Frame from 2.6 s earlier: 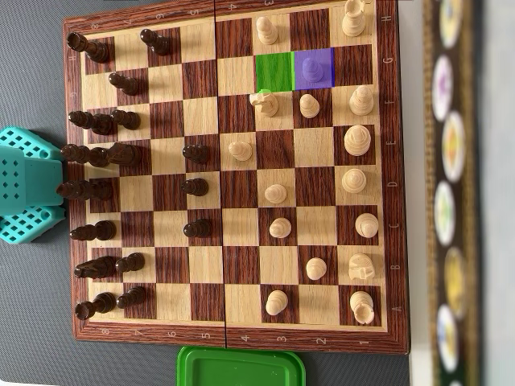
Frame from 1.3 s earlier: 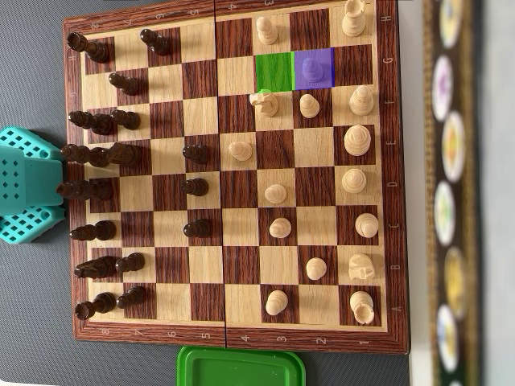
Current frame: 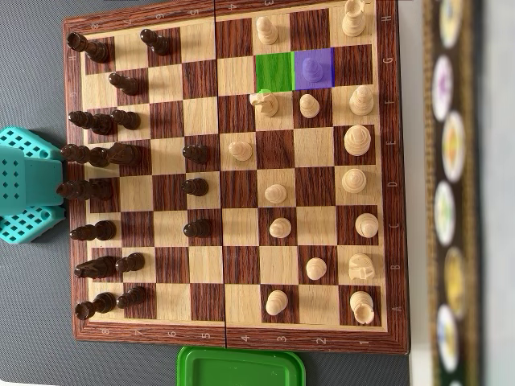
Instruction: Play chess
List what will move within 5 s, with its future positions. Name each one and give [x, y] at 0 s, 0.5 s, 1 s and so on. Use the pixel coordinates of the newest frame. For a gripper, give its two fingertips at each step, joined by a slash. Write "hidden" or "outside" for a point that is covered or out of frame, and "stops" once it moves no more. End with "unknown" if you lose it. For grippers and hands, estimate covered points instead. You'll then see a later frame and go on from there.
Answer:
gripper: outside outside outside outside outside [64, 88]/[64, 89] [95, 88]/[95, 88] [140, 85]/[140, 85] [166, 81]/[168, 87] [213, 71]/[215, 77] [254, 67]/[255, 73]

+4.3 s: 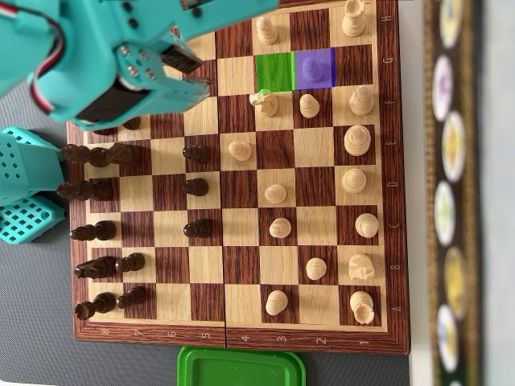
gripper: [201, 72]/[202, 78] [242, 68]/[244, 74] [277, 64]/[278, 69] [288, 61]/[291, 72] [294, 55]/[301, 82] [311, 56]/[318, 82] [311, 58]/[316, 75] [323, 56]/[327, 73] [314, 60]/[319, 76] [314, 61]/[318, 76] [318, 59]/[319, 63]

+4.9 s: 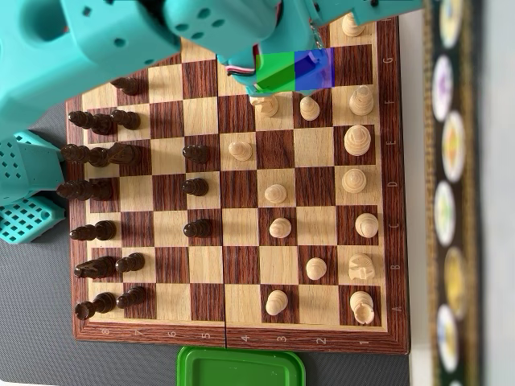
white chess pawn: hidden hidden [300, 65] [275, 66] [267, 65] stops
gripper: [318, 59]/[322, 73] [318, 59]/[319, 63] [306, 54]/[307, 59] [275, 63]/[277, 67] [262, 57]/[264, 61] [271, 53]/[272, 58] [271, 58]/[272, 63] [270, 61]/[272, 66] [270, 59]/[273, 70] [267, 52]/[271, 64] [271, 48]/[274, 61]

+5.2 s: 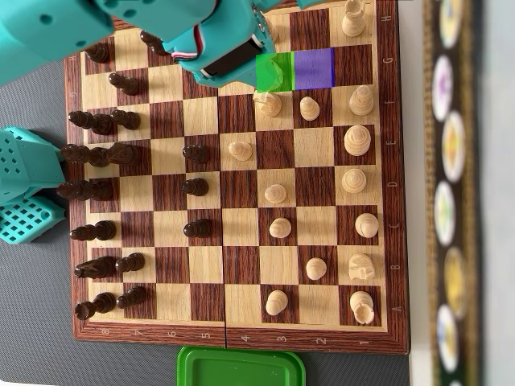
gripper: [271, 48]/[278, 70] [279, 38]/[286, 62] [243, 21]/[243, 21] [177, 72]/[177, 72] [151, 148]/[151, 148] [142, 178]/[142, 178] [99, 175]/[99, 175] outside outside outside outside

